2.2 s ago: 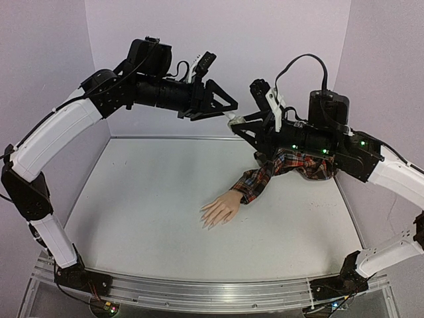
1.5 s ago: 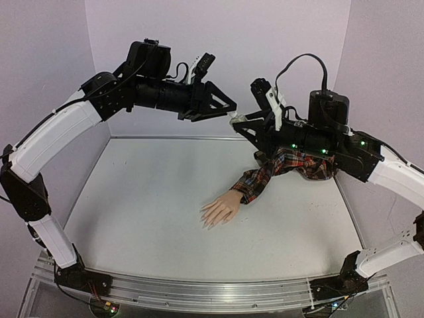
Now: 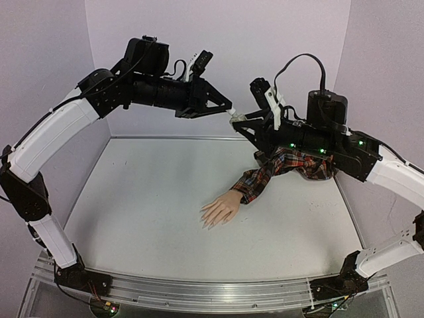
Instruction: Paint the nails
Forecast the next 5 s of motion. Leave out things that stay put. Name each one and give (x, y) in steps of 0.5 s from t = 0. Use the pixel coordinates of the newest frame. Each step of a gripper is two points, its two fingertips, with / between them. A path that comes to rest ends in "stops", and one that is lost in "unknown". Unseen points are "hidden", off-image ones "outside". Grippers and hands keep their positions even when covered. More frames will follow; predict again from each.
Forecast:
clear nail polish bottle: (238, 122) (238, 121) (237, 121) (237, 121) (237, 122) (239, 125) (262, 130) (304, 142) (307, 145) stops
white nail polish brush cap: (231, 111) (228, 107) (228, 107) (228, 107) (228, 106) (226, 101) (220, 114) (206, 179) (206, 201) (205, 216) (201, 215)
left gripper: (231, 107)/(231, 104) (229, 103)/(229, 100) (229, 103)/(229, 100) (229, 103)/(229, 100) (228, 101)/(228, 98) (225, 97)/(225, 93) (218, 110)/(218, 107) (206, 176)/(206, 173) (207, 198)/(206, 196) (207, 214)/(206, 212) (202, 214)/(202, 211)
right gripper: (233, 125)/(242, 117) (232, 124)/(242, 117) (232, 124)/(241, 117) (232, 124)/(241, 117) (232, 125)/(241, 118) (234, 129)/(244, 121) (257, 134)/(267, 126) (298, 146)/(310, 141) (301, 149)/(313, 144) (301, 151)/(313, 147) (300, 152)/(311, 148)

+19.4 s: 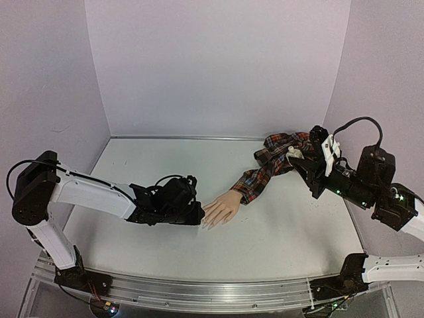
white nail polish brush cap: (203, 219) (203, 220) (203, 220) (203, 221) (201, 224) (198, 226) (202, 222) (204, 220) (203, 221) (201, 224) (200, 220)
left gripper: (205, 215)/(204, 213) (205, 216)/(205, 214) (205, 217)/(205, 214) (205, 218)/(204, 215) (202, 220)/(202, 218) (200, 223)/(199, 220) (203, 219)/(203, 216) (206, 217)/(205, 214) (205, 218)/(205, 215) (203, 220)/(202, 218) (202, 217)/(201, 214)

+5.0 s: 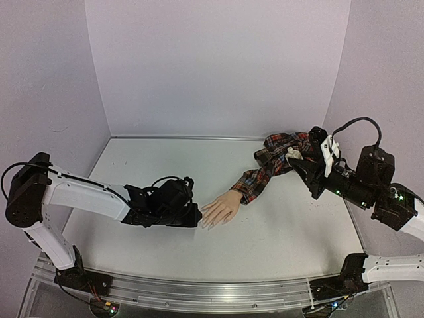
clear nail polish bottle: (293, 156) (293, 157) (293, 157) (293, 157) (293, 157) (293, 157) (292, 157) (291, 158) (288, 159) (274, 156) (256, 161)
white nail polish brush cap: (200, 220) (201, 219) (203, 219) (204, 220) (202, 222) (201, 224) (199, 217) (195, 198) (193, 175) (212, 129) (228, 137)
left gripper: (202, 217)/(201, 214) (203, 215)/(203, 213) (205, 216)/(205, 214) (206, 217)/(205, 214) (204, 219)/(203, 217) (202, 221)/(201, 219) (200, 215)/(200, 212) (196, 196)/(195, 193) (194, 173)/(193, 170) (209, 125)/(209, 122) (224, 133)/(224, 130)
right gripper: (288, 160)/(299, 155) (288, 160)/(299, 156) (288, 160)/(299, 156) (288, 160)/(299, 156) (288, 160)/(299, 156) (288, 160)/(299, 156) (287, 161)/(298, 156) (286, 162)/(297, 157) (283, 162)/(294, 156) (270, 158)/(280, 152) (251, 165)/(261, 155)

